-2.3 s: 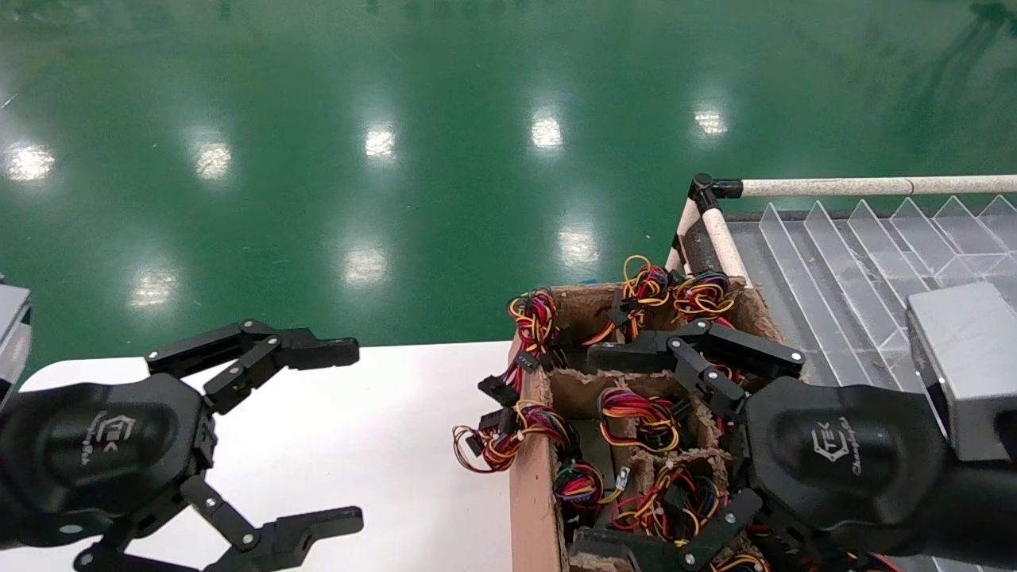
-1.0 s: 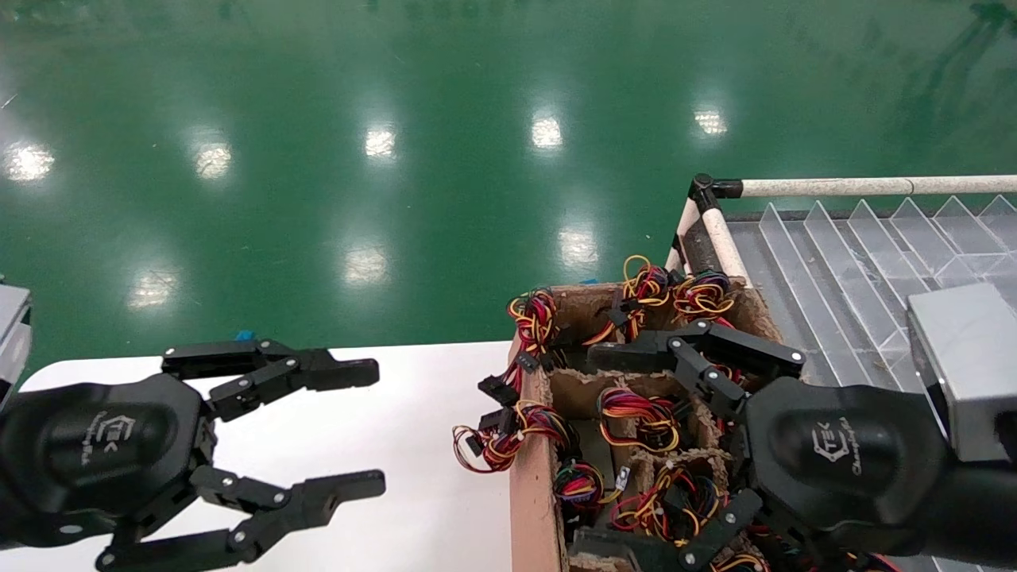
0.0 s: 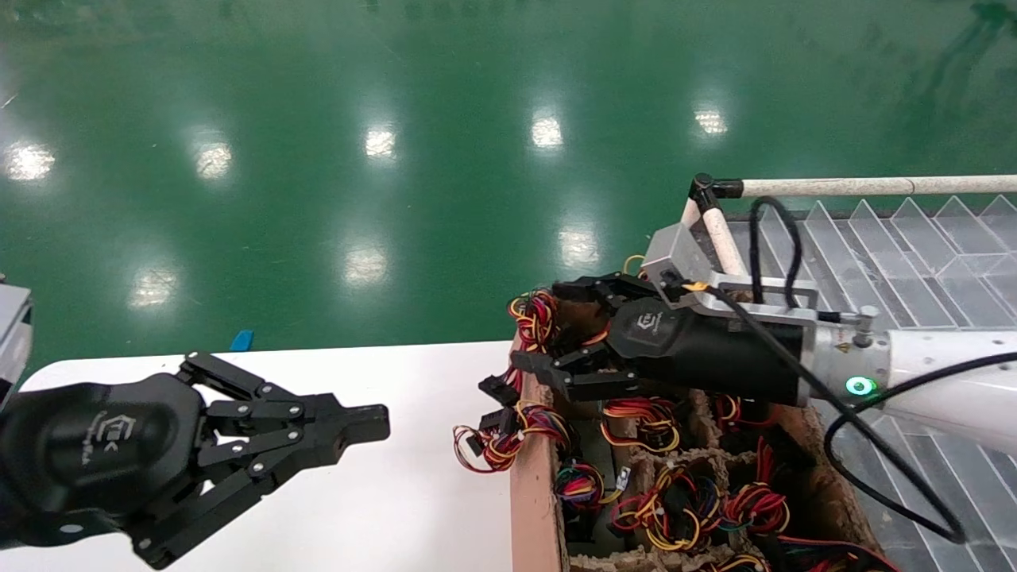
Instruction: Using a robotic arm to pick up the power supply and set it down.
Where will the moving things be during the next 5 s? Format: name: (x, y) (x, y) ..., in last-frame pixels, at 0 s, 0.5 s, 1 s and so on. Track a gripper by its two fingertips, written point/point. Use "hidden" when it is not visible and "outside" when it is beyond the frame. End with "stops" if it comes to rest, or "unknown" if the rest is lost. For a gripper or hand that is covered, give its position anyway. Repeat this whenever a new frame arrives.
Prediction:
grey power supply with cable bundle: (569, 365) (569, 365) (569, 365) (571, 356) (590, 292) (658, 160) (794, 135) (858, 165) (844, 184) (853, 189) (854, 186)
robot's right gripper: (537, 356)/(567, 299) (532, 359)/(556, 313) (539, 345)/(552, 321) (557, 312)/(561, 303) (607, 172)/(611, 162) outside outside (940, 20)/(950, 11) (928, 45)/(937, 37) (923, 61)/(932, 54) (915, 56)/(924, 49)

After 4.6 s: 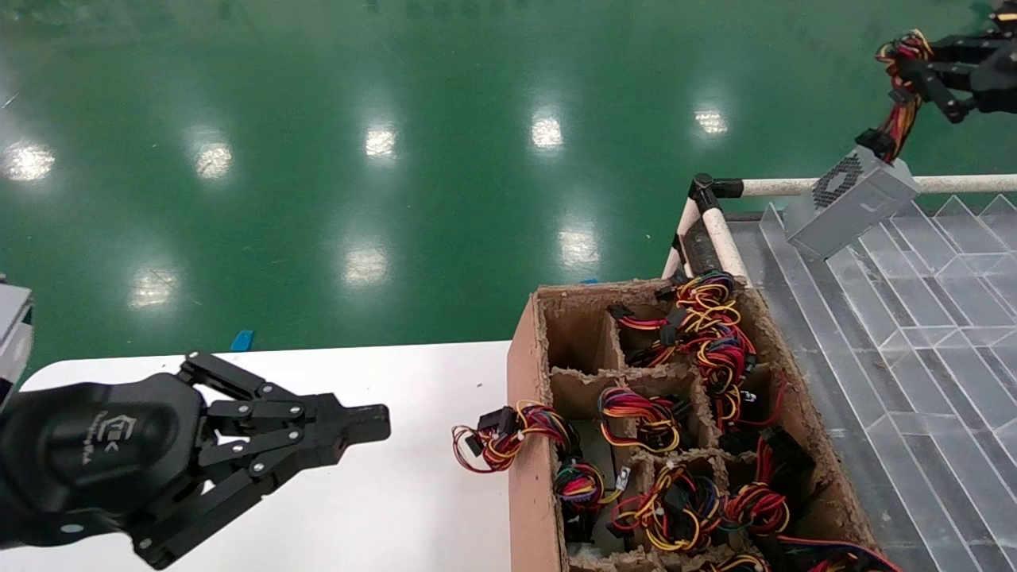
grey power supply with cable bundle: (857, 189) (854, 185) (855, 184) (849, 183) (859, 185) (852, 195) (837, 191) (826, 188) (815, 181) (806, 192) (805, 192)
robot's right gripper: (918, 61)/(927, 53) (919, 57)/(928, 50) (928, 54)/(938, 47) (906, 54)/(914, 46) (958, 54)/(968, 46) (920, 65)/(929, 58) (870, 65)/(878, 57) (854, 89)/(861, 82) (862, 66)/(878, 53) (881, 18)/outside (852, 8)/outside

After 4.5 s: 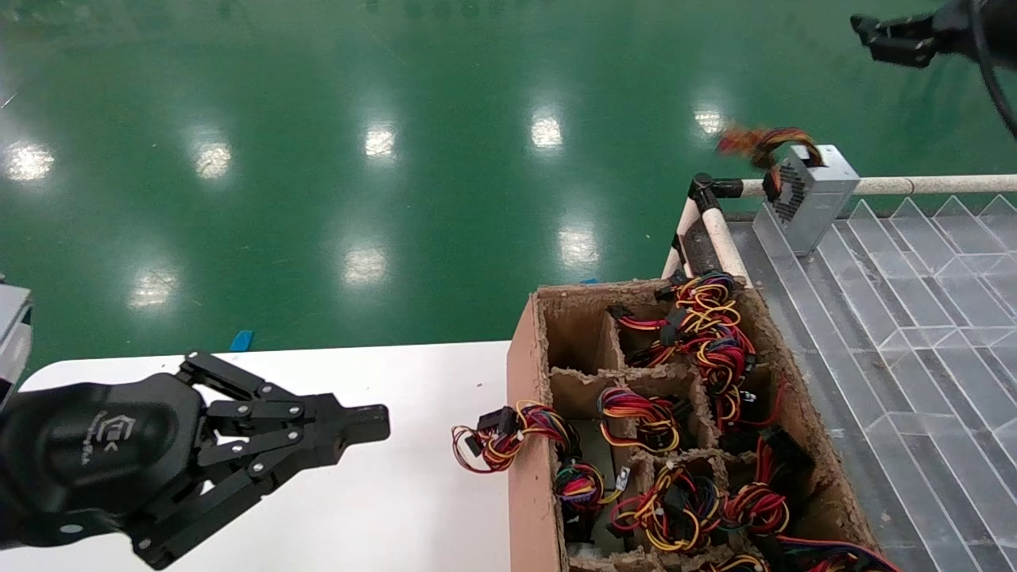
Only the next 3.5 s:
robot's left gripper: (389, 430)/(389, 422) (389, 430)/(389, 422) (389, 430)/(388, 421) (388, 447)/(386, 406) (378, 484)/(375, 377) (362, 513)/(361, 359) stops
robot's right gripper: (881, 18)/outside (852, 8)/outside (769, 58)/(835, 6) (692, 149)/(742, 89) (626, 334)/(653, 241) (606, 565)/(608, 408) (607, 544)/(611, 394) (607, 529)/(613, 384)

